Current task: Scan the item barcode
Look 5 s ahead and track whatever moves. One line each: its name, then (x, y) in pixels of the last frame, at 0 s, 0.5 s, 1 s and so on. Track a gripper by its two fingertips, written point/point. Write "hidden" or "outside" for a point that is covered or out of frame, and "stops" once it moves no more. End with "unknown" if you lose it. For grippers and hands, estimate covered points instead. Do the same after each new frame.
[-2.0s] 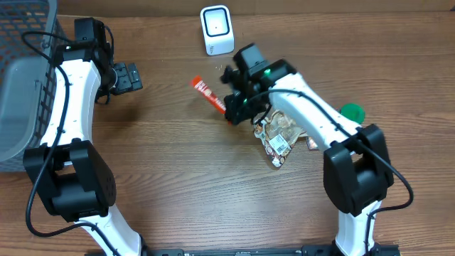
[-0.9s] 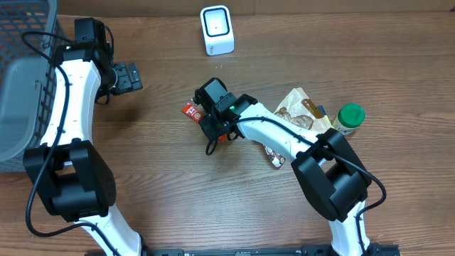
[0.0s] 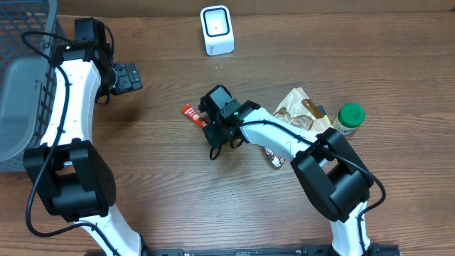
red stick packet: (203, 122) (198, 114) (193, 111) (186, 109) (186, 104) (182, 108) (175, 114) (173, 116) (174, 116) (175, 115) (198, 137)
robot's left gripper: (101, 95)/(134, 85) (101, 94)/(135, 84) (159, 100)/(187, 87) (171, 98)/(201, 85) (176, 92)/(189, 85) (181, 94)/(181, 94) (166, 108)/(166, 108) (172, 107)/(172, 107) (172, 106)/(172, 106) (173, 100)/(178, 97) (195, 102)/(201, 99)
robot's right gripper: (214, 137)/(214, 136) (211, 129)/(211, 129) (205, 126)/(205, 126) (197, 121)/(197, 121) (194, 117)/(194, 117) (187, 120)/(201, 117) (192, 129)/(207, 123) (198, 132)/(215, 126) (203, 136)/(222, 131) (218, 132)/(238, 130) (230, 132)/(252, 131)

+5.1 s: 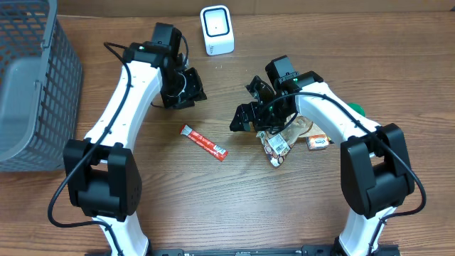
red stick packet: (203, 142) (203, 142) (203, 142) (201, 131) (198, 130) (194, 128) (191, 126) stops
robot's left gripper: (195, 102)/(201, 99) (147, 105)/(156, 101) (120, 109)/(152, 96) stops
robot's right gripper: (232, 130)/(254, 129) (220, 144)/(224, 143) (204, 167)/(204, 167) (229, 128)/(229, 128) (225, 129)/(226, 129) (209, 127)/(211, 127) (202, 124)/(207, 123) (191, 135)/(202, 133) (189, 143)/(200, 141) (188, 145)/(196, 143) (194, 144)/(197, 143)

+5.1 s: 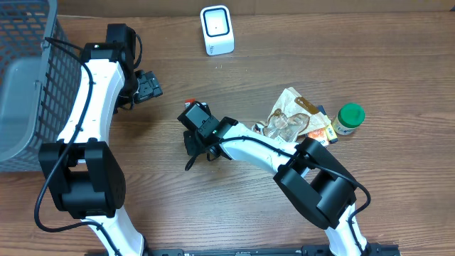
red stick packet: (191, 124) (217, 82) hidden hidden (233, 19) (235, 22) (235, 14) hidden hidden hidden hidden
robot's right gripper: (196, 144)/(197, 144) (224, 117)/(224, 117) (251, 29)/(251, 29) (249, 16)/(249, 16) (250, 34)/(250, 33) (250, 36)/(250, 35) (246, 14)/(246, 14) (281, 62)/(281, 62) (299, 119)/(302, 118) (283, 128)/(317, 114) (283, 128)/(317, 114)

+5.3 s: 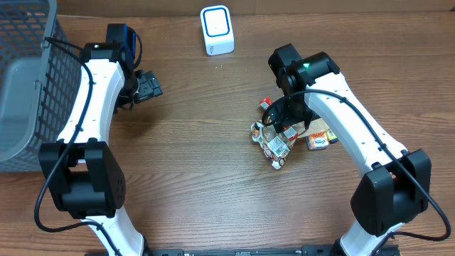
robot's right gripper: (283, 128)/(317, 114) (283, 128)/(317, 114) (286, 122)/(322, 109) (287, 120)/(324, 107) (297, 115)/(339, 102) (342, 135)/(396, 123) (364, 156)/(421, 144) (367, 163)/(421, 152) (332, 149)/(378, 131) (315, 148)/(357, 132) (306, 149)/(343, 135)

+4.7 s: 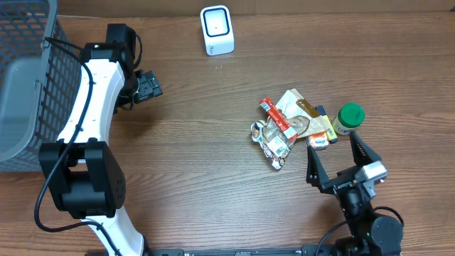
robot's left gripper: (119, 109)/(151, 95) (119, 109)/(151, 95) (119, 109)/(151, 95) (119, 109)/(151, 95) (119, 109)/(151, 95) (72, 93)/(114, 69) (44, 133)/(91, 108) (78, 187)/(119, 167) (58, 160)/(100, 157) (83, 140)/(123, 144) (107, 141)/(141, 139)
robot's right gripper: (310, 148)/(349, 133) (302, 153)/(337, 140) stops

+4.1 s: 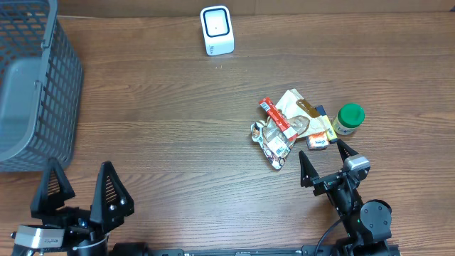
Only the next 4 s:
robot's left gripper: (54, 156)/(99, 159) (90, 139)/(128, 143) (111, 144)/(145, 140) (116, 151)/(154, 149) stops

